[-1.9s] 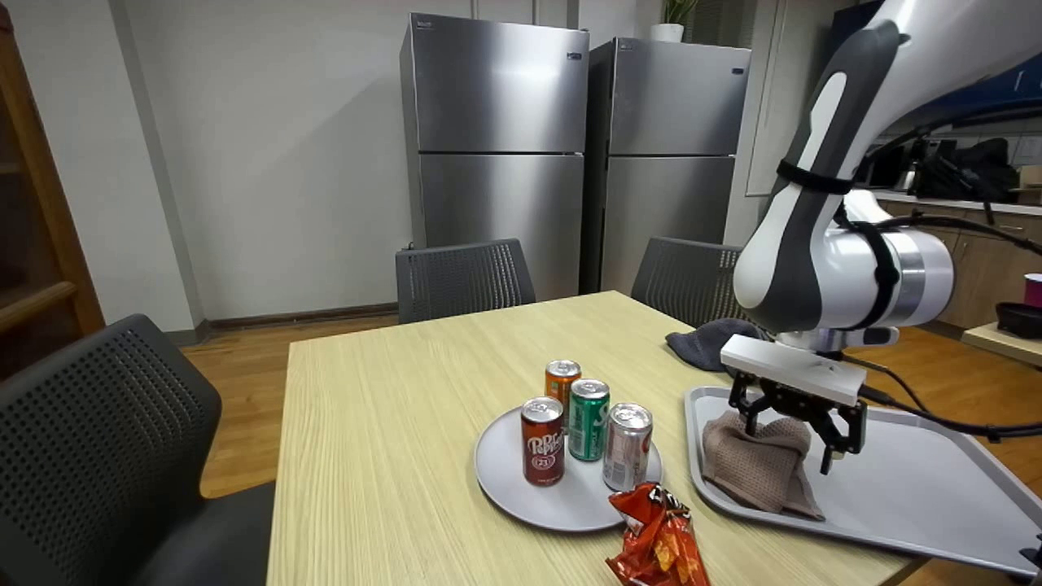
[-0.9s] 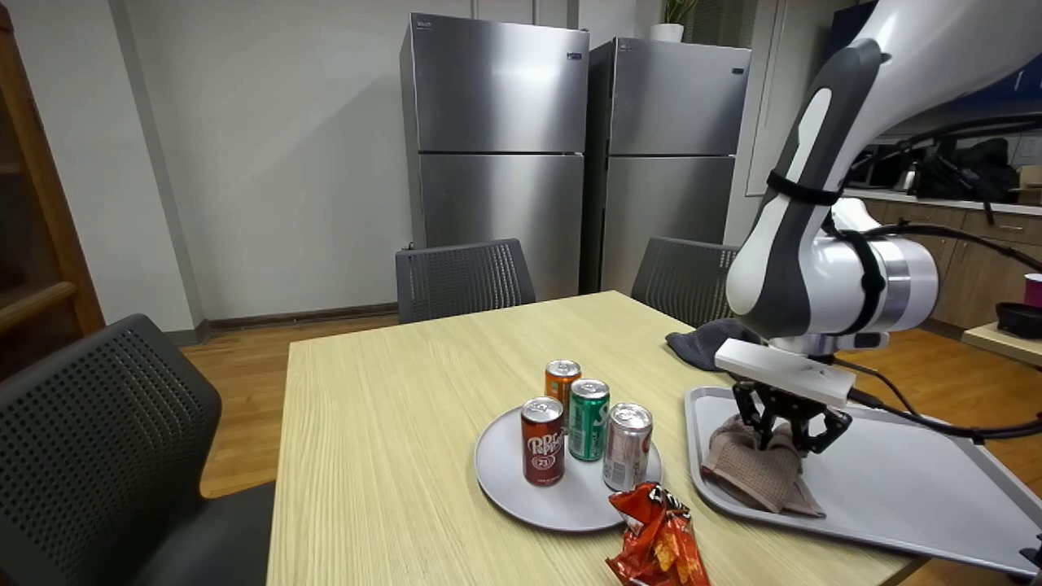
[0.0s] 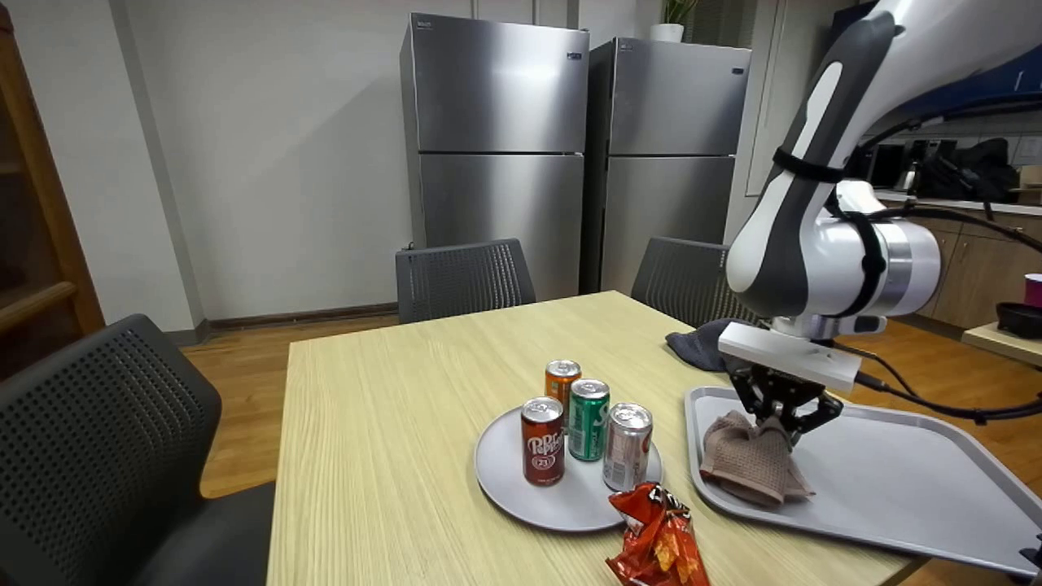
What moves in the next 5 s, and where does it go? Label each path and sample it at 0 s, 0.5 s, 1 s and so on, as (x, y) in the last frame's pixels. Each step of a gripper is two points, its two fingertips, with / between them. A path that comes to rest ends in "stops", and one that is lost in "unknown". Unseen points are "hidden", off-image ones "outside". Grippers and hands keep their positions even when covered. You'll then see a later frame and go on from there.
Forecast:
brown cloth: (754, 459) (757, 439) (748, 410) (738, 380) (728, 350) (707, 338) (686, 329) (667, 340) (657, 350) (654, 359) (652, 366)
gripper: (776, 448)/(768, 445) (779, 417)/(770, 414) (770, 380)/(762, 376) (758, 347)/(750, 344) (742, 317)/(735, 314) (726, 294)/(719, 291) (697, 296)/(691, 294) (674, 309)/(668, 307) (664, 320)/(659, 318) (660, 332)/(654, 330) (659, 344)/(654, 343)

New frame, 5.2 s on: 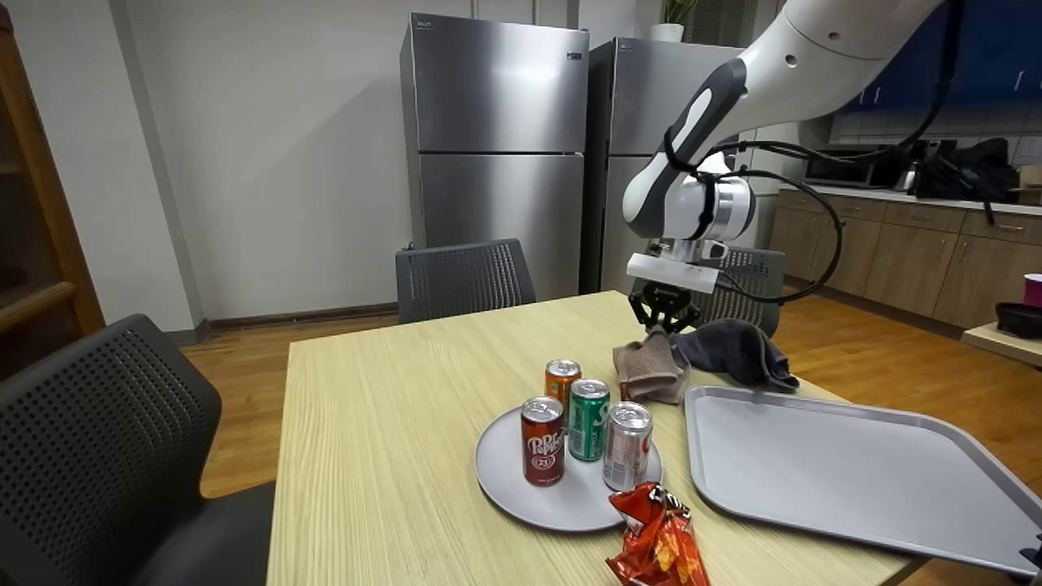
gripper: (659, 349)/(653, 347) (663, 354)/(648, 351) (676, 332)/(635, 322) (701, 314)/(651, 306) (711, 313)/(659, 307) (711, 313)/(659, 307) (711, 313)/(659, 307) (712, 313)/(661, 310) (704, 309)/(656, 310) (680, 312)/(635, 316) (665, 321)/(624, 328)

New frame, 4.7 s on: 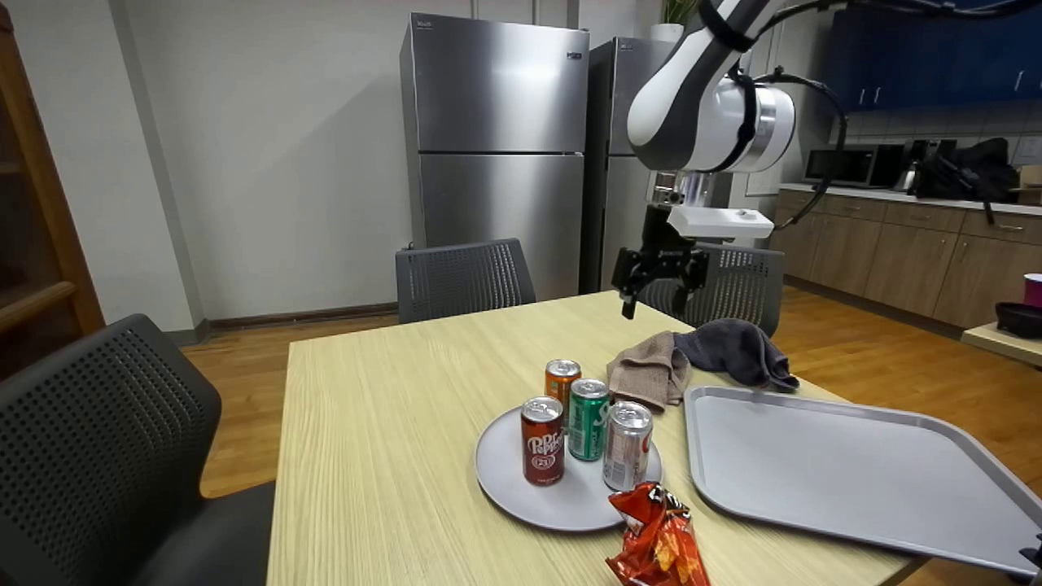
gripper: (675, 314)/(630, 319) (663, 326)/(623, 335) (667, 344)/(634, 358) (674, 359)/(646, 378) (667, 372)/(644, 400) (662, 382)/(640, 412) (648, 393)/(622, 423) (633, 401)/(602, 430) (630, 406)/(597, 436) stops

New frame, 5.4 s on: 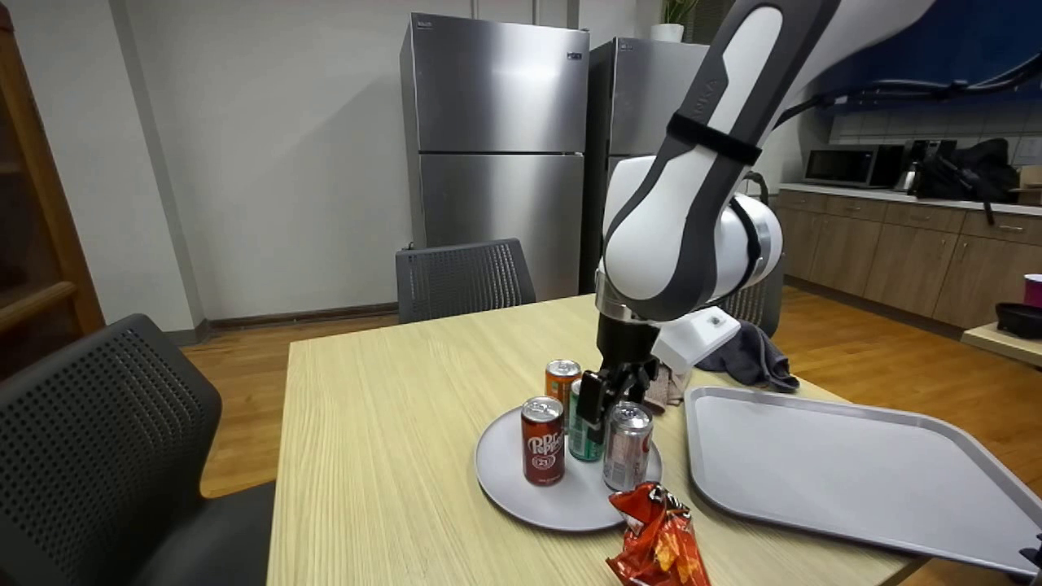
silver soda can: (627, 448) (627, 448) (627, 448) (627, 447) (627, 446) (627, 445) (637, 428) (676, 399) (726, 386) (782, 390) (812, 400)
gripper: (631, 411)/(598, 441) (631, 414)/(598, 444) (632, 415)/(599, 445) (635, 418)/(603, 449) (635, 423)/(606, 451) (630, 428)/(609, 450) (635, 408)/(615, 429) (677, 374)/(656, 392) (729, 369)/(706, 383) (787, 374)/(762, 386) (823, 385)/(794, 395)

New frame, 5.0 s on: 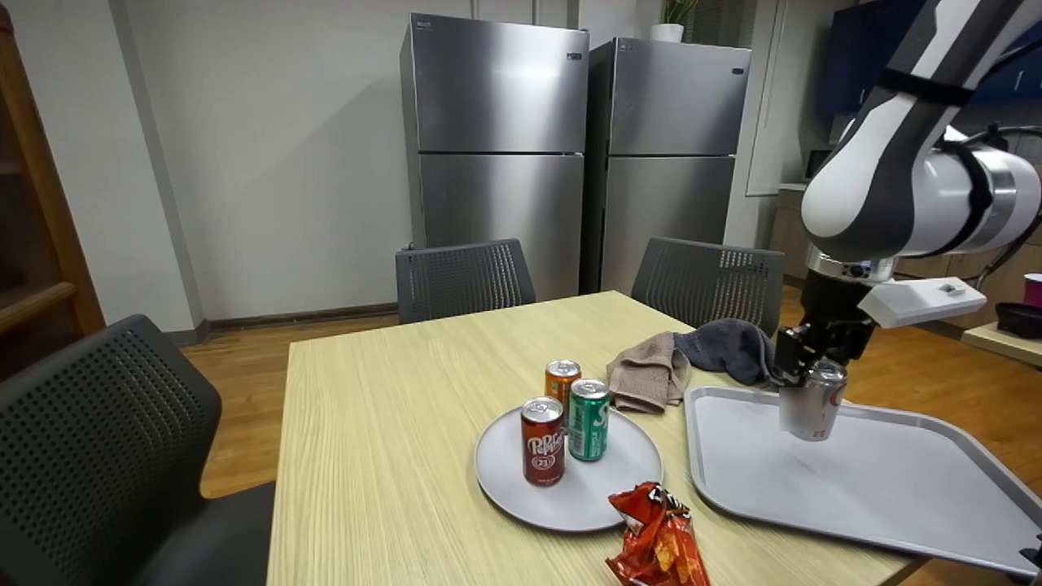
silver soda can: (812, 400) (822, 416) (831, 432) stops
gripper: (823, 385)/(794, 395) (841, 404)/(810, 413) (844, 419)/(813, 428) (849, 410)/(805, 422) (831, 372)/(788, 385) (783, 347)/(744, 364) (778, 349)/(739, 366) (776, 354)/(732, 368) (755, 360)/(703, 368) (719, 366)/(666, 373) (686, 358)/(634, 366)

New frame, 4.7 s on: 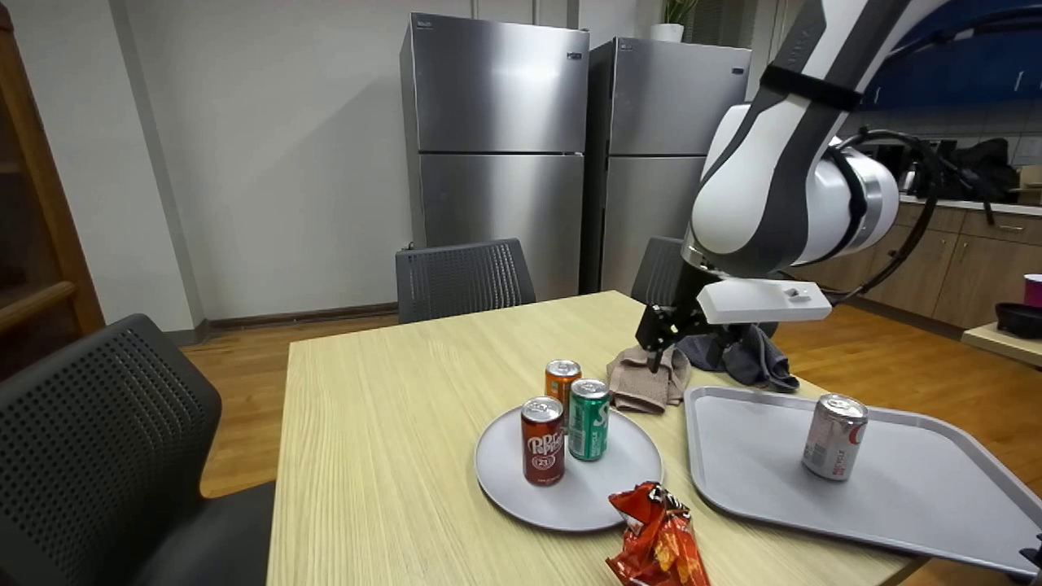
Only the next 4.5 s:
green soda can: (588, 420) (588, 420) (588, 420) (588, 420) (588, 420) (588, 420) (588, 420) (585, 421) (586, 422) (603, 399)
gripper: (708, 363)/(654, 370) (675, 356)/(623, 364) (641, 361)/(590, 368) (616, 363)/(565, 370) (605, 376)/(553, 383) (608, 389)/(556, 398) (610, 399)/(557, 408) (601, 406)/(566, 413) (602, 405)/(567, 412) (618, 385)/(583, 391)

